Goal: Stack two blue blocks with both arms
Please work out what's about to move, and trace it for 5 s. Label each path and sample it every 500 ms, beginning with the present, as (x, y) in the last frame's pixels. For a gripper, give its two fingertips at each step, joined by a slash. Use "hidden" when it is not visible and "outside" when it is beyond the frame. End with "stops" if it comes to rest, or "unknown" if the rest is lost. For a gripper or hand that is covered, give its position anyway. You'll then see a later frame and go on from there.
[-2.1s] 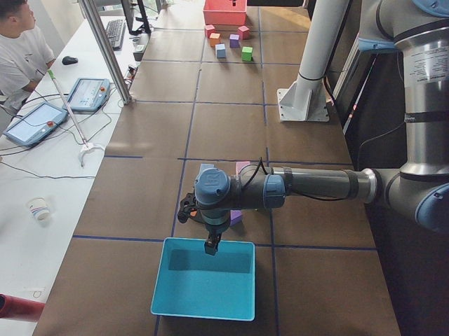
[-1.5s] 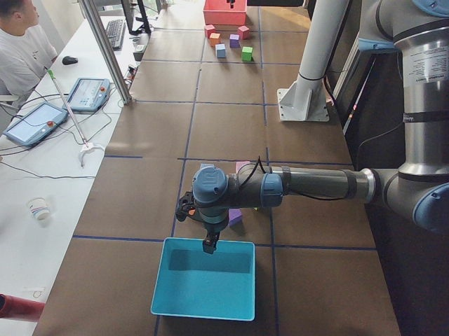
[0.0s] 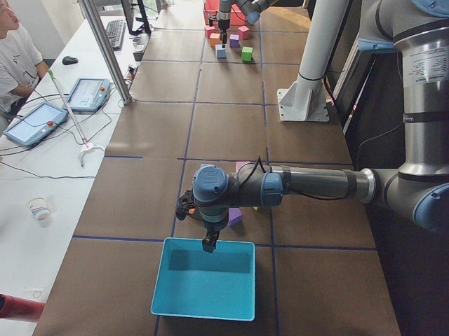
light blue block: (220, 51) (219, 53) (217, 54) (216, 56) (215, 70) (215, 86) (215, 98) stops
left gripper: (208, 252)/(211, 247) (208, 252)/(211, 247) (208, 252)/(211, 247) (208, 251)/(211, 247) (208, 252)/(211, 247) (209, 252)/(212, 248) (209, 252)/(212, 248) (208, 251)/(211, 247) (200, 231)/(204, 226) (193, 212)/(197, 206) (192, 193)/(196, 188)
right gripper: (224, 45)/(224, 42) (222, 49)/(222, 46) (220, 53)/(219, 49) (218, 57)/(217, 53) (217, 72)/(217, 68) (216, 88)/(216, 83) (214, 99)/(215, 94) (206, 92)/(207, 88) (212, 58)/(213, 55) (218, 24)/(219, 21) (222, 6)/(222, 3)

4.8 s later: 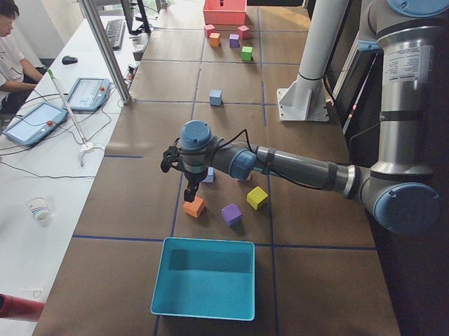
light blue block: (207, 173) (207, 173) (207, 173) (206, 170) (202, 154) (198, 138) (201, 119) (208, 99) (212, 88) stops
left gripper: (189, 201)/(193, 195) (195, 185)/(199, 180) (200, 180)/(203, 175) (204, 175)/(206, 168) (201, 159)/(203, 153) (198, 143)/(200, 137) (202, 124)/(203, 118) (208, 102)/(210, 97) (212, 89)/(213, 85) (212, 87)/(214, 83) (213, 85)/(214, 81)

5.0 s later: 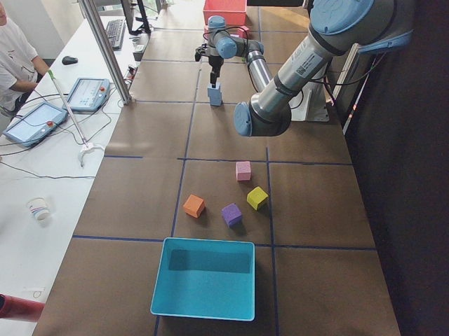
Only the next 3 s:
left gripper: (213, 85)/(214, 81) (191, 118)/(189, 113) (171, 152)/(166, 147) (188, 215)/(190, 211) (198, 243)/(201, 238) (203, 249)/(206, 244) (208, 254)/(210, 249)

